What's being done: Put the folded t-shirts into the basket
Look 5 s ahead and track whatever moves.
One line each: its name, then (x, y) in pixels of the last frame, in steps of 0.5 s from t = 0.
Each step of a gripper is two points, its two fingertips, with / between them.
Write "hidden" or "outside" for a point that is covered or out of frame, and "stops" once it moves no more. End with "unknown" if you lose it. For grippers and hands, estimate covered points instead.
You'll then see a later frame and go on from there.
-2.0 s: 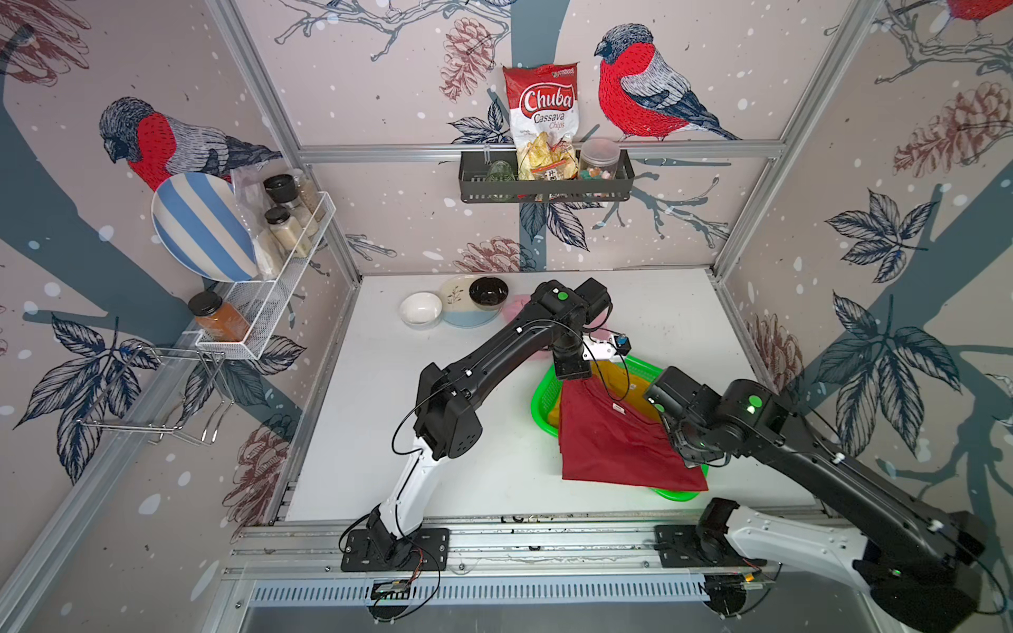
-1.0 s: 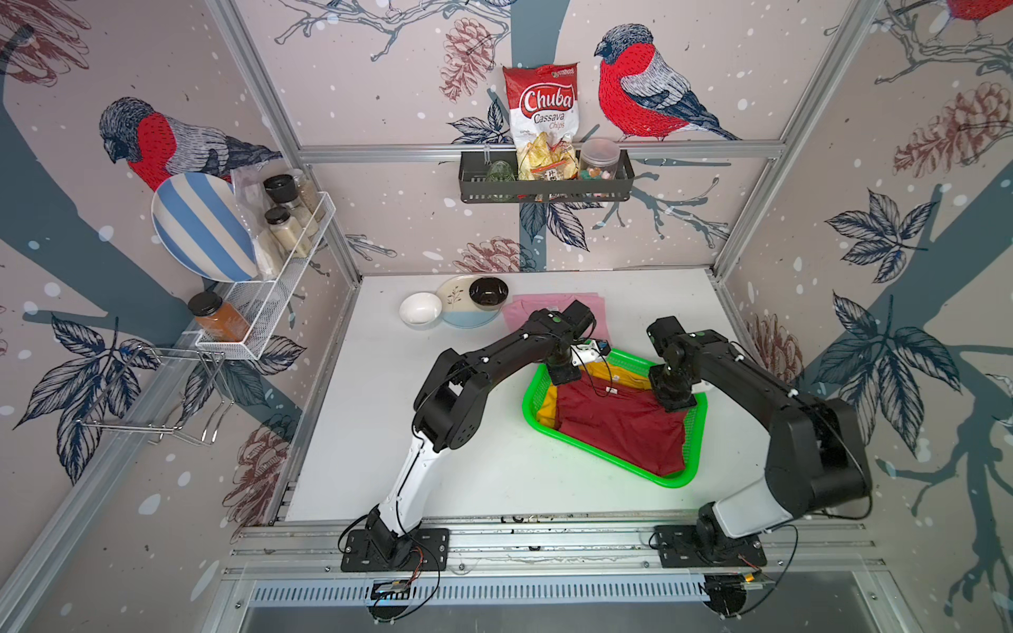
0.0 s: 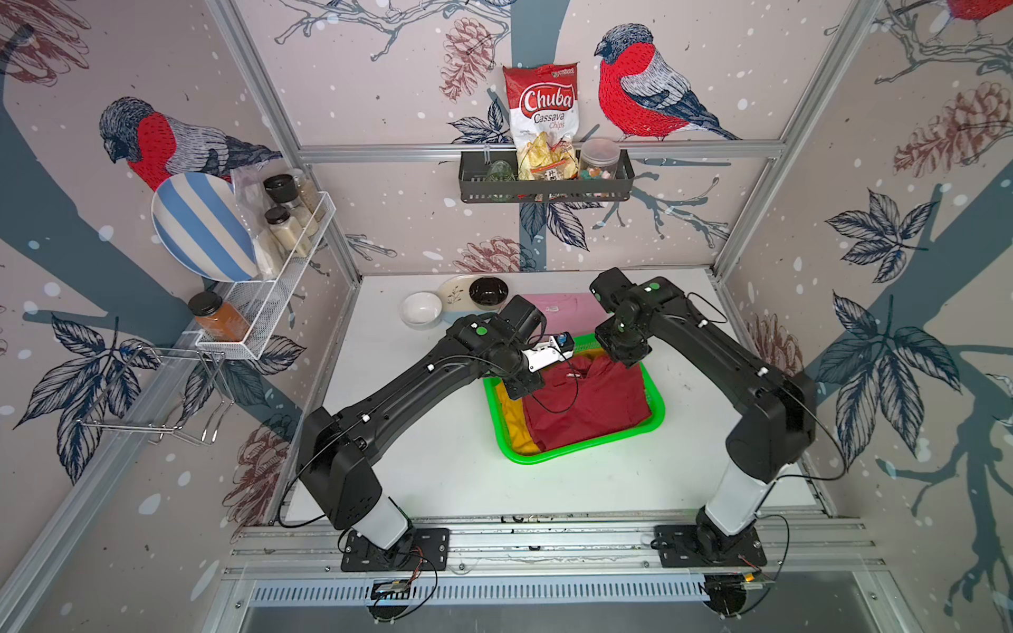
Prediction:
dark red folded t-shirt: (584, 402) (593, 408) (595, 427) (600, 439) (589, 430) (579, 415) (574, 401) (572, 398) (571, 397) (570, 397) (556, 403)
robot's left gripper: (535, 380)/(535, 381) (548, 398)/(548, 400) (546, 426)/(546, 428) (542, 431)/(542, 432) (525, 390)/(525, 391) (515, 378)/(515, 379) (517, 370)/(517, 371) (511, 362)/(515, 372) (488, 332)/(506, 363) (467, 335)/(496, 359) (446, 333)/(478, 353)
robot's right gripper: (612, 355)/(614, 357) (648, 364)/(650, 366) (652, 380)/(654, 383) (657, 392)/(658, 395) (626, 373)/(627, 375) (606, 367)/(607, 370) (606, 366)/(607, 369) (598, 341)/(610, 364) (604, 311)/(637, 337) (625, 356)/(662, 360) (609, 380)/(620, 376)

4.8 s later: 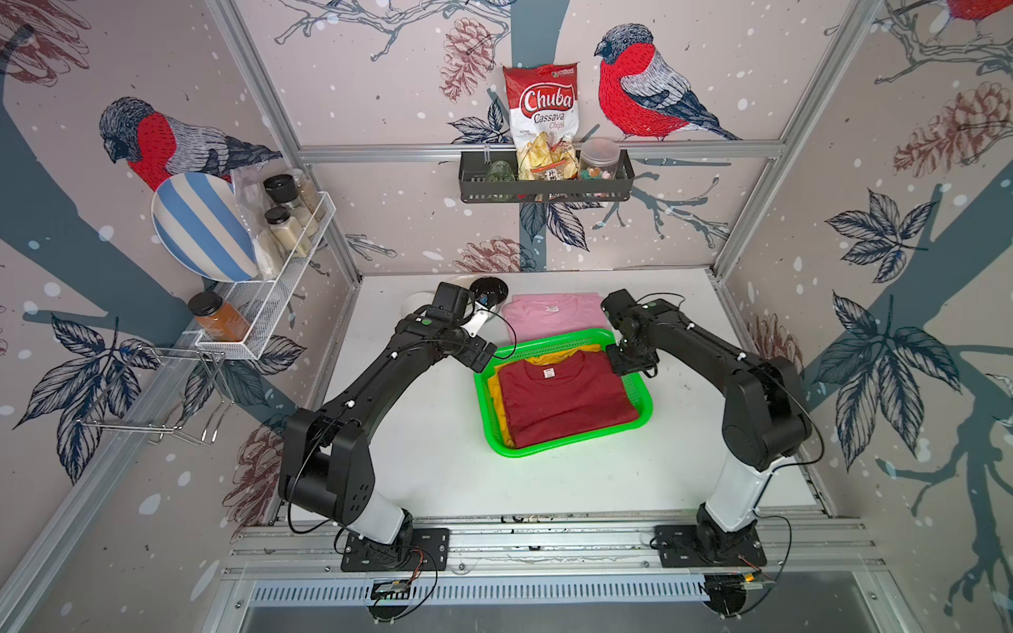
green plastic basket: (564, 392) (541, 404) (554, 411) (554, 422) (551, 439) (562, 454) (563, 454) (552, 456) stops
dark red folded t-shirt: (565, 399) (541, 410) (555, 417) (556, 429) (552, 447) (562, 462) (564, 461) (555, 464) stops
yellow folded t-shirt: (559, 396) (537, 408) (550, 415) (550, 425) (545, 443) (556, 458) (558, 457) (548, 459) stops
robot's left gripper: (458, 333)/(489, 355) (437, 332)/(470, 352) (462, 324)/(490, 344) (494, 354)/(512, 378) (500, 381)/(509, 400) (520, 403)/(523, 421) (538, 392)/(538, 400) (536, 392)/(534, 408) (525, 323)/(536, 346) (500, 310)/(522, 327) (509, 312)/(530, 331)
robot's right gripper: (619, 371)/(633, 368) (608, 408)/(622, 406) (628, 442)/(640, 440) (638, 449)/(649, 446) (618, 450)/(635, 444) (622, 380)/(648, 381) (629, 420)/(649, 422) (621, 441)/(641, 443) (625, 348)/(644, 354) (577, 325)/(584, 329) (590, 365)/(597, 369)

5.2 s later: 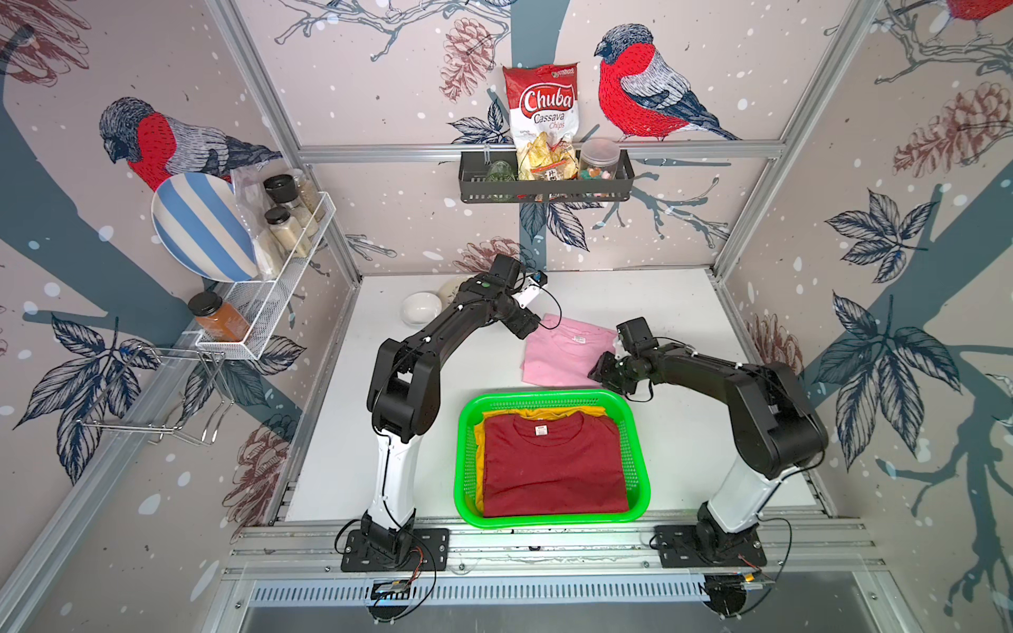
pink folded t-shirt: (573, 353) (581, 357) (584, 359) (583, 359) (582, 359) (582, 357) (581, 354) (585, 333) (573, 363) (560, 444) (560, 467)
robot's left gripper: (515, 308)/(535, 327) (521, 300)/(544, 314) (522, 323)/(545, 328) (526, 330)/(548, 332) (543, 329)/(558, 329) (551, 331)/(552, 331) (549, 320)/(550, 320) (549, 297)/(550, 297) (520, 343)/(521, 343) (504, 419)/(505, 419) (499, 452)/(500, 452)
robot's right gripper: (589, 375)/(602, 383) (633, 340)/(656, 354) (627, 348)/(646, 362) (618, 346)/(630, 357) (619, 345)/(629, 356) (621, 350)/(623, 352) (622, 336)/(624, 337) (625, 303)/(627, 304) (627, 332)/(628, 332) (616, 428)/(618, 428) (616, 443)/(618, 443)

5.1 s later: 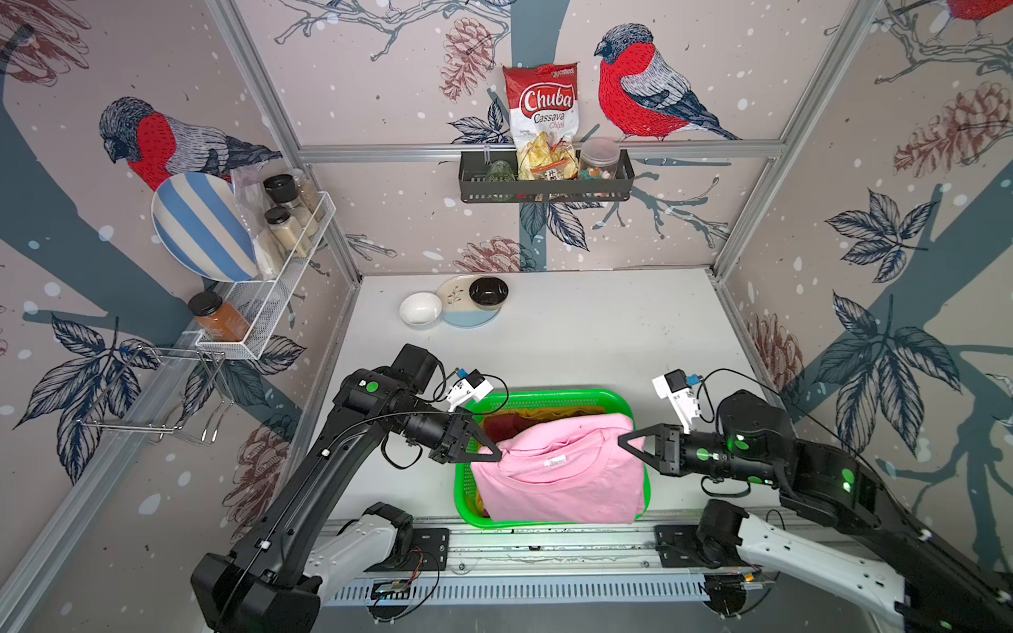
green plastic basket: (552, 456) (552, 456) (552, 456) (552, 456) (552, 456) (551, 426) (549, 386) (556, 366) stops
dark red folded t-shirt: (554, 465) (554, 465) (554, 465) (554, 465) (554, 465) (553, 434) (552, 392) (557, 372) stops
yellow folded t-shirt: (548, 459) (548, 459) (548, 459) (548, 459) (548, 459) (547, 430) (546, 391) (551, 370) stops
pink folded t-shirt: (560, 472) (560, 476) (558, 471) (556, 463) (556, 461) (555, 431) (554, 391) (559, 369) stops
robot's left gripper: (499, 456)/(499, 456) (498, 465)/(499, 464) (500, 438)/(501, 438) (486, 418)/(506, 408) (466, 380)/(488, 379) (438, 385)/(471, 396) (401, 380)/(439, 386) (399, 381)/(436, 381) (403, 367)/(440, 369) (392, 359)/(431, 356) (392, 359)/(430, 356)
robot's right gripper: (620, 440)/(621, 440) (616, 451)/(618, 451) (613, 431)/(614, 431) (603, 402)/(620, 409) (622, 406)/(647, 412) (623, 423)/(631, 424) (619, 366)/(624, 367) (620, 302)/(659, 308) (668, 363)/(710, 371) (664, 359)/(703, 366) (665, 351)/(704, 358)

